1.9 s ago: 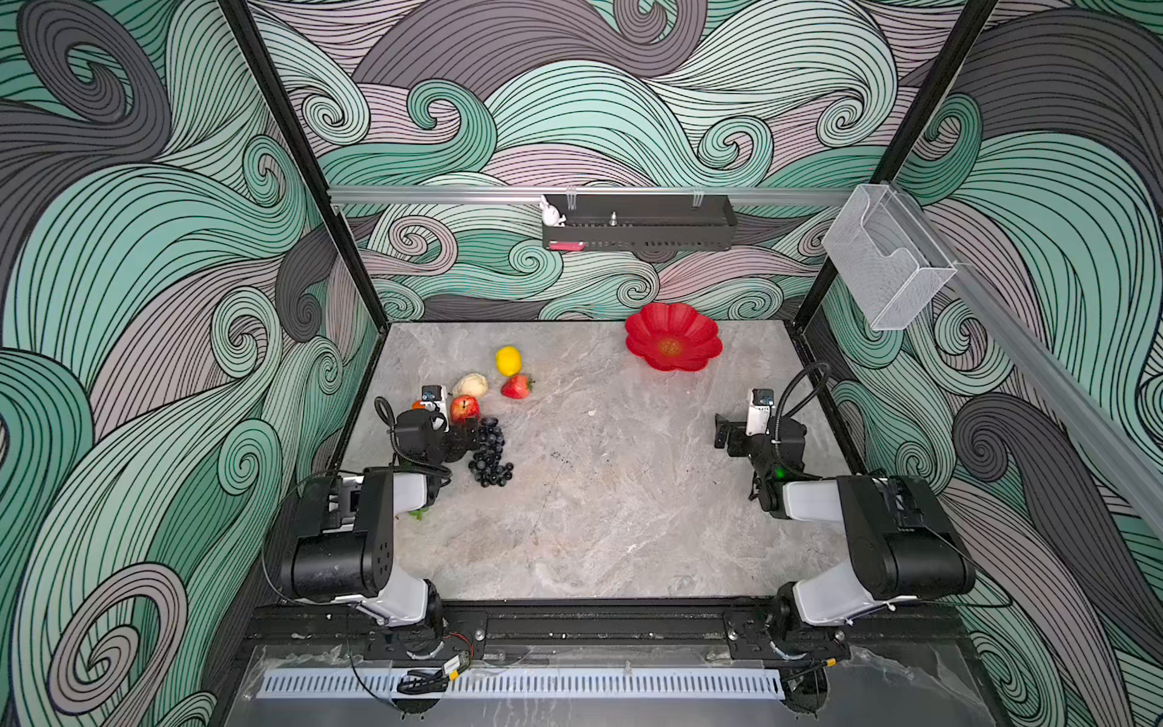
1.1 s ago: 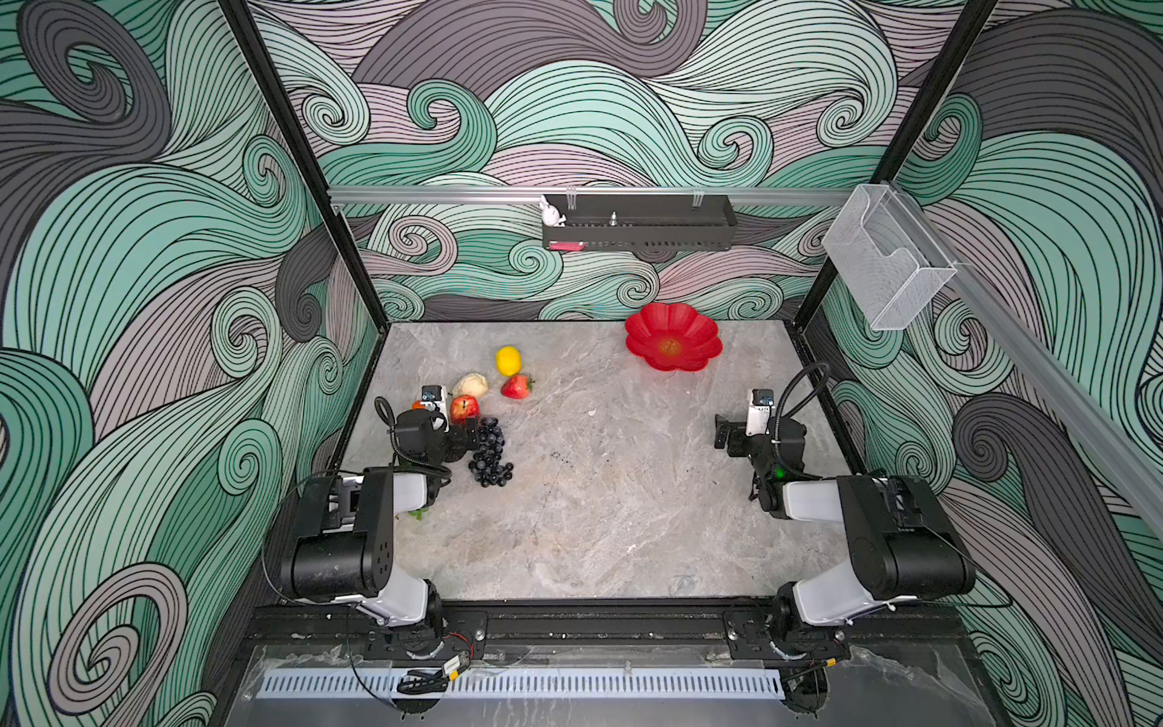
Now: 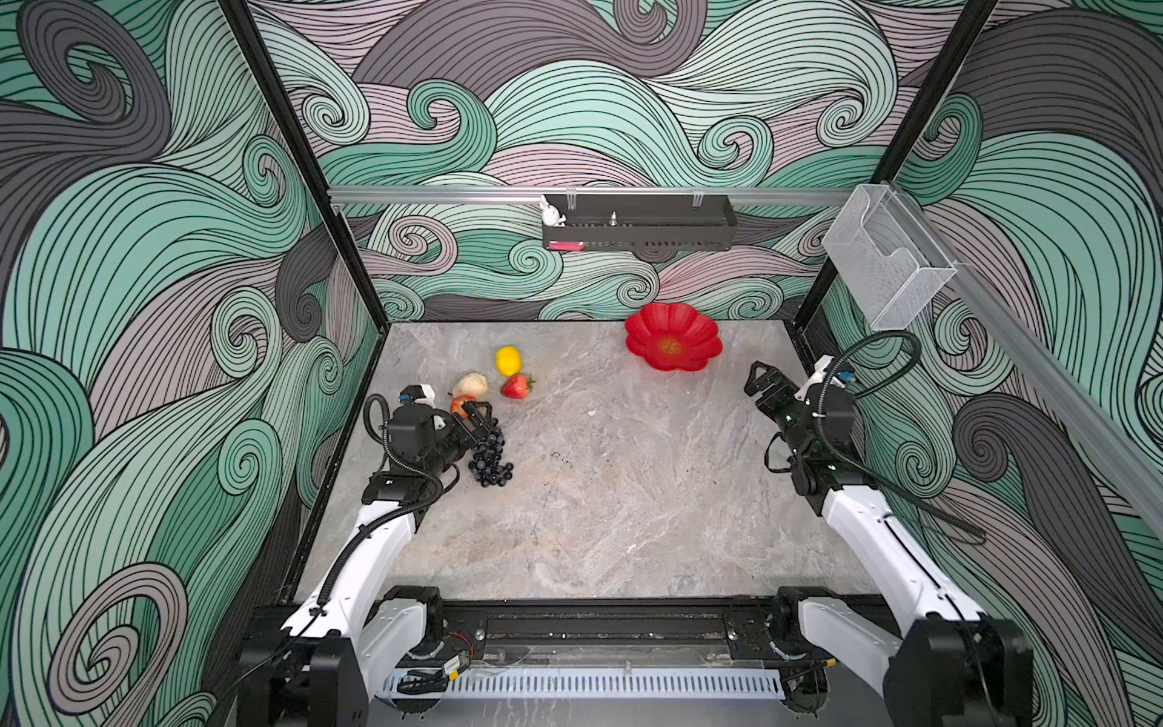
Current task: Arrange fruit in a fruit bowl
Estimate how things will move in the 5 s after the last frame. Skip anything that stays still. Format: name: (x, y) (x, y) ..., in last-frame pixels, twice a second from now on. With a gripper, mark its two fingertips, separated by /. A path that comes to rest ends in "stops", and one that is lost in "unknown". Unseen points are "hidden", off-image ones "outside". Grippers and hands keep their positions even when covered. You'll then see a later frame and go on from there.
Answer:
red flower-shaped bowl: (672, 336) (672, 336) (672, 336) (669, 342) (655, 363) (631, 416) (612, 455) (605, 469) stops
robot's left gripper: (459, 429)/(489, 406) (460, 440)/(493, 418) (459, 453)/(496, 437) (456, 452)/(494, 436) (451, 452)/(490, 436) (450, 453)/(489, 436) (454, 457)/(492, 440) (456, 457)/(494, 441) (456, 458)/(495, 442) (466, 449)/(500, 435) (482, 398)/(518, 385)
robot's right gripper: (754, 364)/(786, 390) (718, 358)/(737, 386) (701, 354)/(713, 374) (698, 368)/(701, 372) (686, 391)/(687, 392) (676, 435)/(677, 436) (664, 473)/(666, 474) (655, 475)/(666, 480) (641, 473)/(662, 480) (662, 453)/(692, 458) (673, 469)/(702, 476)

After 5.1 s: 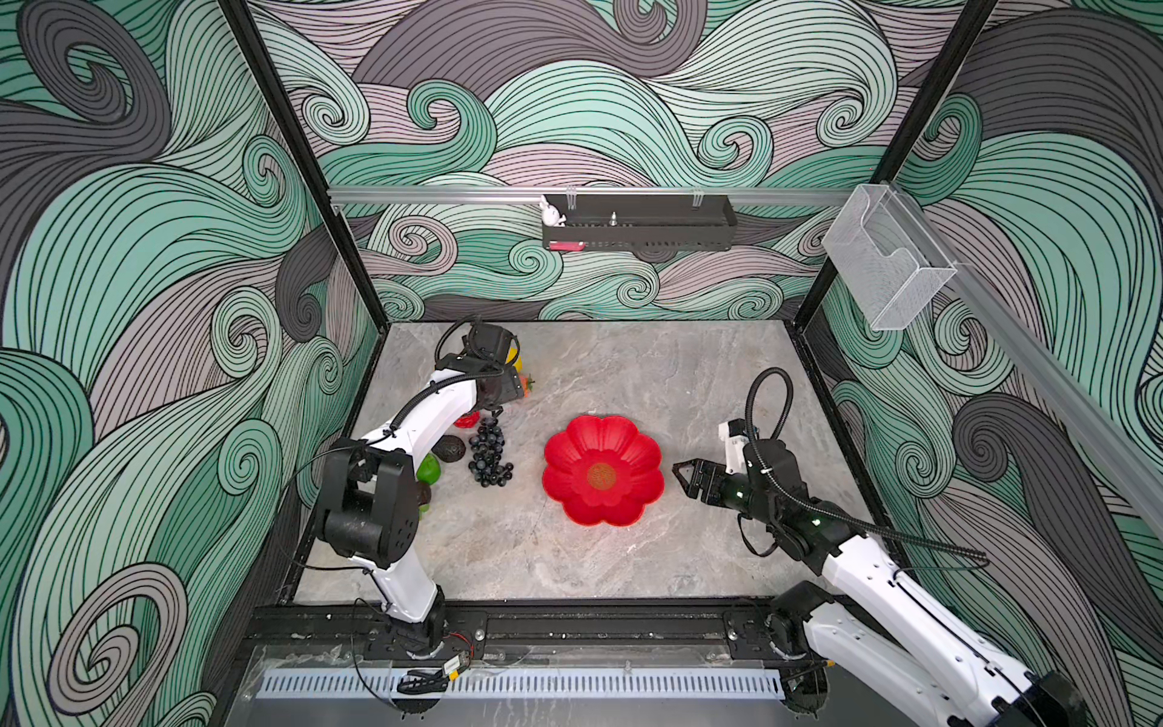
red apple: (463, 411) (463, 411) (462, 413) (462, 413) (457, 411) (456, 411) (456, 413) hidden (587, 454) (593, 459) (598, 466)
robot's left gripper: (472, 402)/(508, 388) (440, 418)/(480, 408) (446, 424)/(474, 416) (448, 424)/(474, 416) (442, 420)/(471, 410) (445, 419)/(471, 409) (441, 419)/(465, 409) (500, 397)/(526, 389) (568, 449)/(595, 450) (581, 469)/(607, 475) (588, 471)/(614, 477)

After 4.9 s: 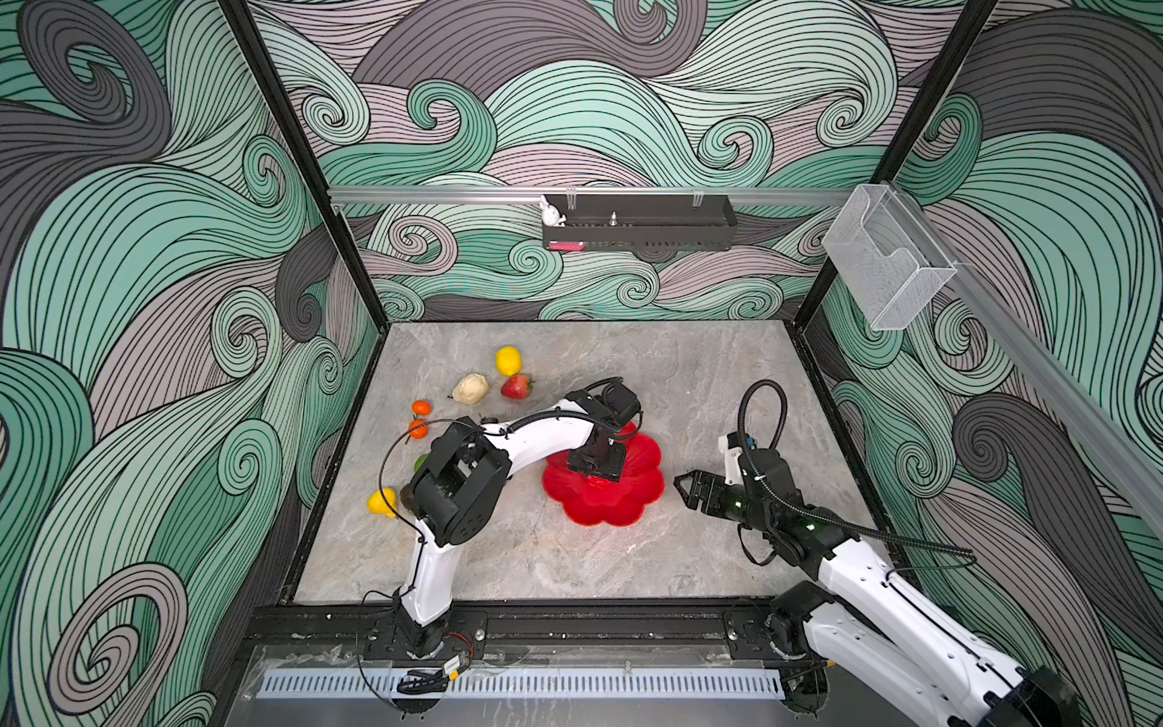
beige pear: (471, 387) (471, 387) (471, 387) hidden (471, 387) (471, 387) (472, 385) (474, 382) (472, 382) (484, 371) (559, 388)
robot's left gripper: (588, 470)/(613, 477) (586, 470)/(617, 478) (584, 459)/(621, 467) (516, 381)/(556, 374) (455, 397)/(486, 373) (460, 402)/(486, 373) (467, 401)/(490, 372) (465, 393)/(487, 369) (467, 393)/(485, 376) (465, 369)/(485, 352) (558, 397)/(581, 400)

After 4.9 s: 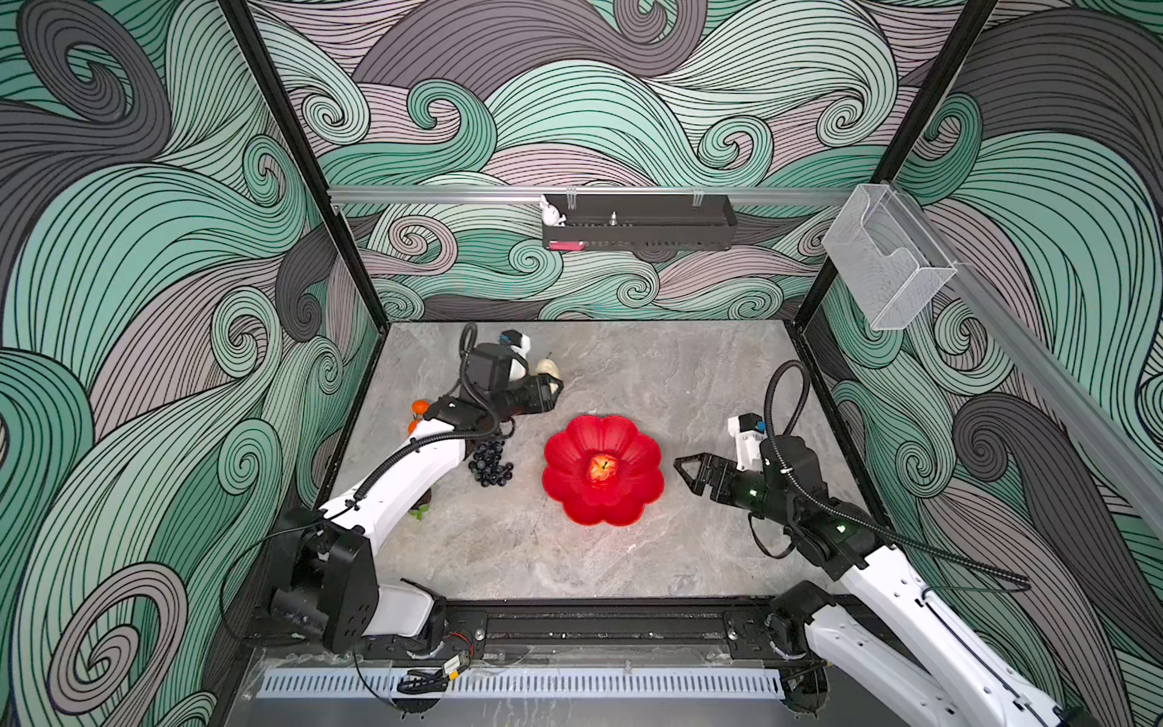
beige pear: (545, 373) (612, 451) (621, 466) (629, 478) (629, 479) (631, 477) (635, 471) (641, 459) (635, 468) (629, 472) (623, 471)
robot's left gripper: (537, 387)/(560, 385) (602, 451)/(619, 469) (616, 461)/(630, 487) (625, 469)/(637, 496) (625, 471)/(637, 499) (622, 470)/(637, 504) (593, 447)/(621, 486) (525, 437)/(565, 457) (506, 436)/(549, 452) stops
robot's right gripper: (675, 464)/(707, 472) (670, 465)/(698, 474) (641, 473)/(666, 482) (622, 473)/(644, 482) (619, 477)/(638, 486) (620, 479)/(637, 486) (633, 450)/(655, 451) (631, 458)/(655, 455) (624, 468)/(647, 464) (618, 471)/(642, 467) (610, 471)/(634, 466)

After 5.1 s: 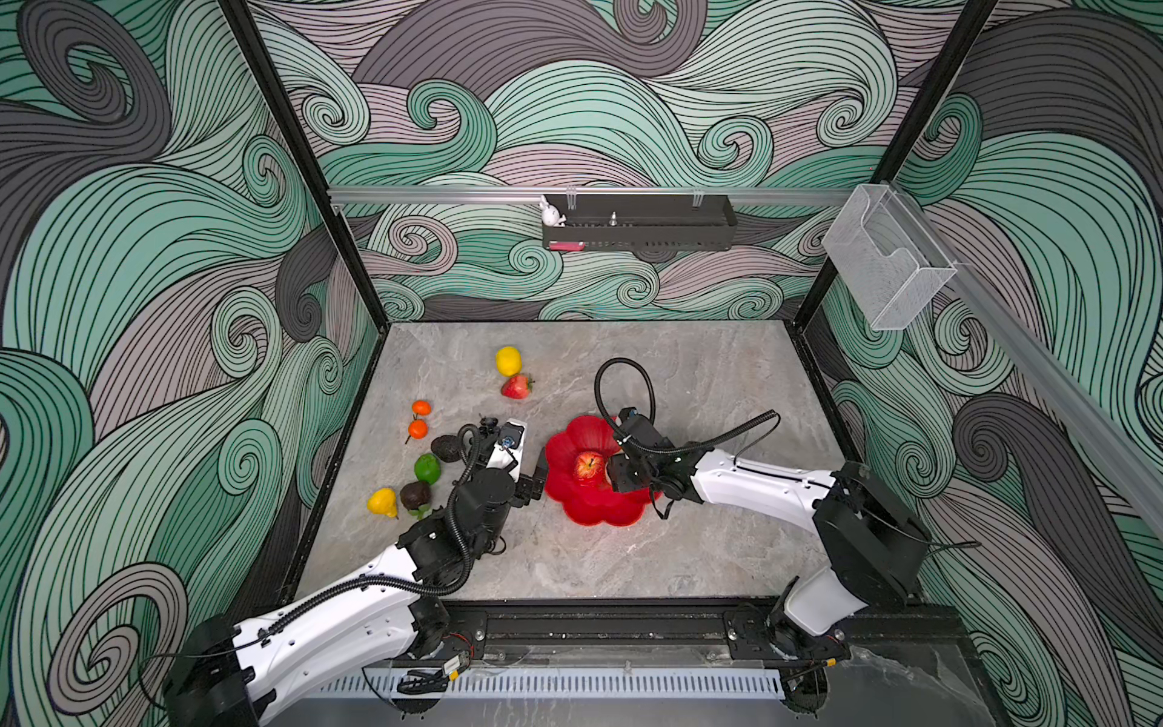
beige pear: (622, 471) (618, 469) (618, 469) (618, 459) (618, 452) stops
robot's left gripper: (498, 436)/(542, 449) (496, 435)/(540, 448) (495, 435)/(539, 448) (496, 436)/(540, 448) (495, 437)/(538, 449) (495, 437)/(539, 449) (494, 437)/(537, 448) (512, 419)/(553, 422) (578, 436)/(611, 437) (595, 451)/(617, 449) (601, 449)/(619, 448)

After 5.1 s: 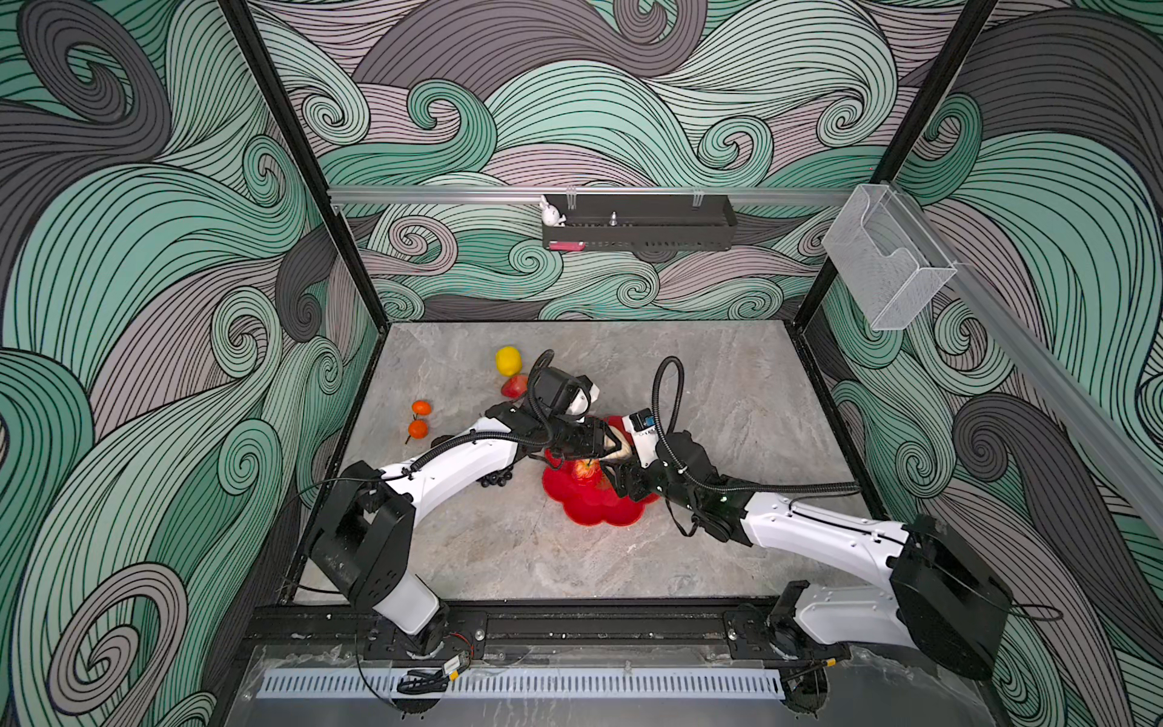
beige pear: (616, 445) (602, 429) (583, 433) (588, 443) (593, 449) stops
robot's left gripper: (600, 448)/(618, 446) (589, 421)/(608, 424) (572, 425)/(590, 430) (580, 437)/(597, 443) (584, 442)/(602, 449) (581, 440)/(606, 450) (579, 439)/(609, 451) (580, 435)/(613, 449) (557, 403)/(595, 413) (470, 388)/(507, 381) (485, 360)/(520, 351)
robot's right gripper: (600, 464)/(627, 450) (622, 458)/(660, 444) (630, 469)/(668, 455) (630, 469)/(668, 456) (630, 469)/(668, 456) (629, 469)/(668, 456) (629, 470)/(668, 457) (629, 470)/(668, 457) (634, 461)/(673, 449) (641, 461)/(681, 453) (645, 459)/(685, 453)

